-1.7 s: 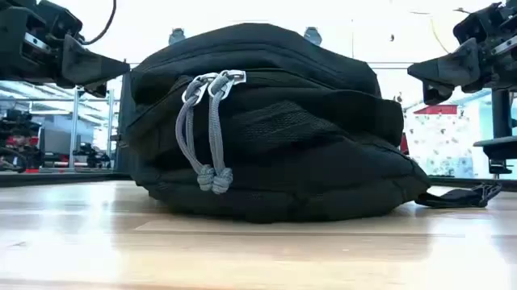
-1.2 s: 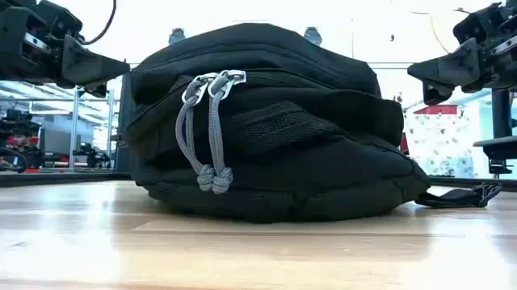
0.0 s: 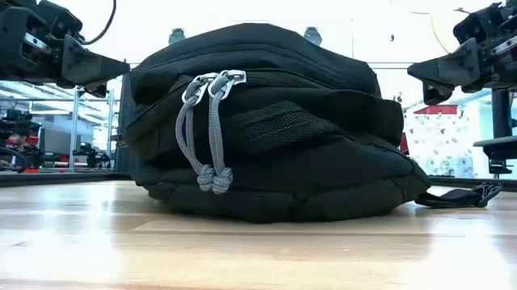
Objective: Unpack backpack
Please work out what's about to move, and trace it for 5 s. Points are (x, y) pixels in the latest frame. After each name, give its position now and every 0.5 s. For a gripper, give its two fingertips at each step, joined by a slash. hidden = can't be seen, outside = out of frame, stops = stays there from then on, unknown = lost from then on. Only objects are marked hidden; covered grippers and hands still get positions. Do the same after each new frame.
left gripper: (129, 67)/(127, 68) (129, 67)/(127, 68) (129, 67)/(127, 68) (129, 67)/(127, 68) (129, 67)/(127, 68) (129, 67)/(127, 68) (130, 66)/(128, 67) (131, 64)/(129, 65) (133, 61)/(131, 63) (134, 50)/(131, 53) (132, 35)/(129, 38)
right gripper: (408, 70)/(410, 72) (408, 70)/(410, 72) (408, 70)/(410, 72) (408, 70)/(410, 72) (408, 70)/(410, 72) (408, 70)/(410, 72) (411, 52)/(413, 54) (415, 23)/(418, 25) outside outside outside

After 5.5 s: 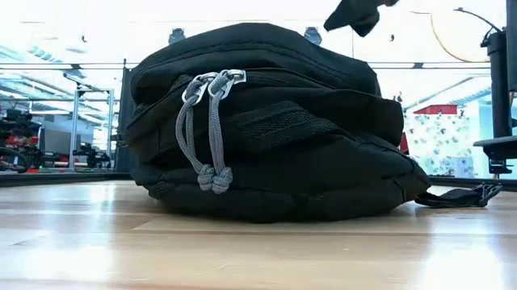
black backpack: (271, 129) (271, 129) (271, 129) (271, 129) (270, 132) (269, 138) (269, 140) (269, 141) (269, 141) (271, 147) (276, 139)
right gripper: (325, 27)/(328, 30) (342, 14)/(347, 19) outside (261, 32)/(238, 6) (249, 62)/(230, 37) (229, 111)/(219, 90) (221, 130)/(214, 110) (222, 128)/(213, 108) (224, 126)/(212, 106) (232, 137)/(227, 126) (246, 107)/(243, 102)

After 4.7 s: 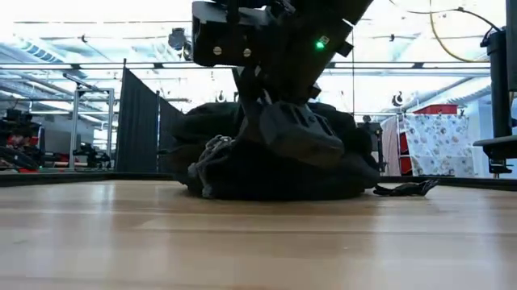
black backpack: (272, 151) (279, 130) (289, 116) (297, 115) (315, 112) (350, 104) (370, 101) (374, 101) (367, 98) stops
left gripper: outside outside (215, 23)/(210, 32) (218, 32)/(212, 43) (226, 46)/(220, 58) (242, 67)/(236, 79) (254, 69)/(247, 80) (258, 59)/(250, 68) (248, 37)/(241, 46) (247, 28)/(240, 36) (252, 30)/(244, 38)
right gripper: (237, 143)/(234, 137) (252, 83)/(249, 78) (275, 48)/(272, 43) (295, 45)/(291, 40) (306, 43)/(303, 38) outside outside outside outside outside outside

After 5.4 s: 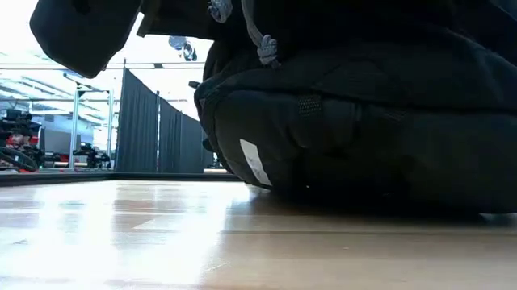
black backpack: (366, 95) (366, 97) (365, 99) (365, 99) (364, 97) (364, 96) (361, 96) (359, 85) (358, 83) (357, 82) (354, 80)
left gripper: (251, 31)/(244, 39) (253, 33)/(246, 41) (254, 36)/(247, 44) (254, 36)/(247, 45) (251, 35)/(243, 43) (250, 35)/(242, 43) (238, 39)/(231, 48) outside outside outside outside

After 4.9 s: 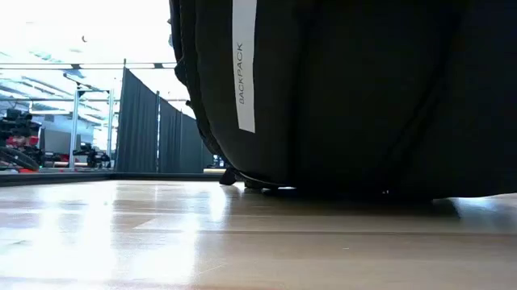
black backpack: (355, 81) (348, 79) (342, 77) (338, 75) (334, 77) (342, 81) (347, 84) (347, 85) (351, 85) (343, 85) (343, 90)

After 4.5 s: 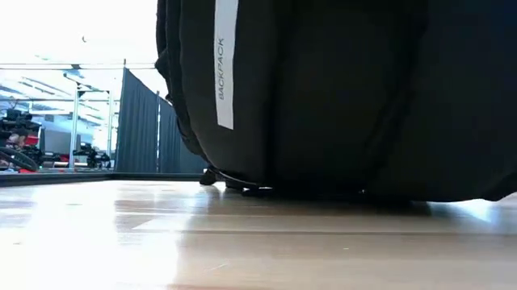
black backpack: (343, 85) (343, 90) (343, 94) (343, 95) (343, 96) (345, 98) (347, 100) (346, 105) (335, 107) (321, 106) (313, 105)
left gripper: outside outside outside outside outside outside outside (115, 80)/(120, 76) (99, 92)/(105, 88) (89, 98)/(96, 94) (94, 97)/(101, 95)

